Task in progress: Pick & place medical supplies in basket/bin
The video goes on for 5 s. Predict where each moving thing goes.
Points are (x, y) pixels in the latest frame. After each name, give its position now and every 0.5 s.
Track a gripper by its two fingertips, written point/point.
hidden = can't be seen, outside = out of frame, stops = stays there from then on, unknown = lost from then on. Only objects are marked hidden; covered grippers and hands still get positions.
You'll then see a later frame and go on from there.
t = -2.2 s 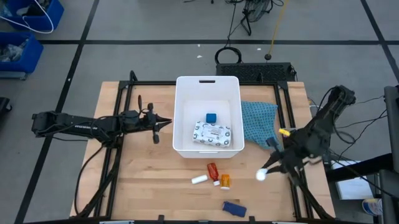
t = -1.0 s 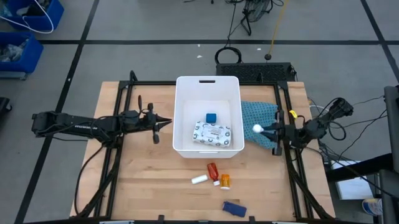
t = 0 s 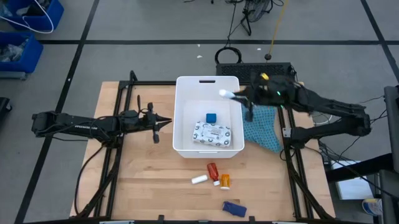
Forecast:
small white bottle: (228, 94) (213, 93) (209, 99) (209, 107) (207, 112) (205, 114) (202, 116) (199, 117) stops
robot's right gripper: (230, 96)/(231, 95) (216, 90)/(216, 90) (219, 103)/(219, 102) (215, 103)/(215, 102) (211, 107)/(210, 106) (209, 114)/(209, 114) (204, 112)/(204, 112) (202, 121)/(201, 120) (204, 119)/(203, 119) (202, 120)/(201, 115) (201, 115)/(200, 107)

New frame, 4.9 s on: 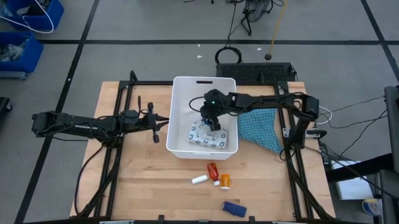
small white bottle: (203, 121) (190, 107) (188, 104) stops
robot's left gripper: (172, 119)/(172, 121) (172, 119)/(172, 121) (172, 119)/(172, 121) (172, 119)/(172, 121) (168, 108)/(168, 109) (163, 106)/(164, 108) (175, 153)/(174, 155) (172, 167)/(172, 169) (167, 153)/(167, 154) (172, 149)/(172, 151) (168, 156)/(168, 157)
robot's right gripper: (201, 118)/(200, 111) (215, 107)/(215, 105) (241, 124)/(241, 124) (245, 136)/(245, 136) stops

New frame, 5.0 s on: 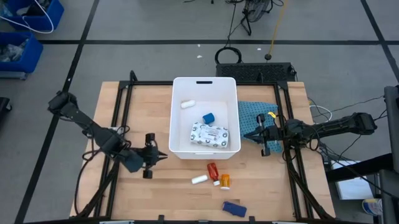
robot's left gripper: (168, 156)/(168, 157) (170, 166)/(170, 168) (187, 178)/(187, 180) (204, 188)/(204, 190) (200, 179)/(202, 192) (197, 174)/(200, 188) (198, 174)/(201, 187) (195, 173)/(198, 185) (196, 174)/(198, 187) (198, 177)/(199, 189) (198, 187)/(198, 189)

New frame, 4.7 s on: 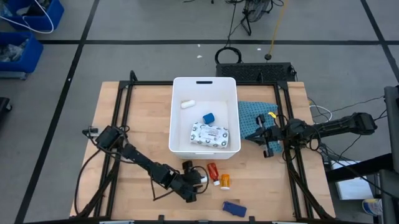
small white bottle: (200, 180) (187, 176) (173, 172) (150, 145) (145, 120) (161, 96) (191, 88) (219, 101) (221, 107) hidden hidden
robot's left gripper: (199, 179)/(200, 188) (197, 186)/(197, 189) (176, 171)/(176, 174) (152, 142)/(153, 144) (147, 118)/(148, 120) (161, 98)/(163, 101) (198, 79)/(199, 82) (222, 101)/(222, 104) (219, 107)/(219, 109) (210, 109)/(209, 111) (202, 114)/(201, 116)

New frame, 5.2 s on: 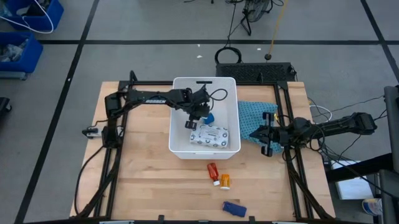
robot's left gripper: (201, 115)/(200, 117) (201, 116)/(201, 118) (204, 110)/(202, 118) (199, 92)/(197, 104) (173, 105)/(173, 105) (165, 118)/(165, 118) stops
robot's right gripper: (250, 136)/(250, 136) (250, 136)/(250, 136) (250, 136)/(250, 136) (250, 136)/(250, 136) (250, 136)/(250, 136) (250, 136)/(250, 136) (250, 136)/(250, 136) (249, 136)/(249, 136) (248, 139)/(248, 139) (249, 162)/(249, 162) (245, 198)/(245, 198)

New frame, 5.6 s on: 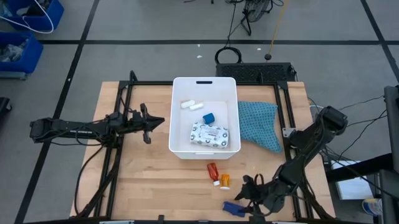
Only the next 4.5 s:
dark blue bottle: (234, 209) (234, 209) (234, 209) (234, 209) (237, 205) (240, 202) (267, 189) (269, 157) (262, 138) (241, 113)
robot's right gripper: (238, 212)/(235, 201) (236, 218)/(234, 204) (236, 219)/(237, 204) (236, 215)/(237, 201) (239, 201)/(239, 197) (235, 199)/(234, 196) (264, 191)/(262, 189) (264, 160)/(263, 158) (255, 139)/(255, 136) (242, 113)/(242, 111)

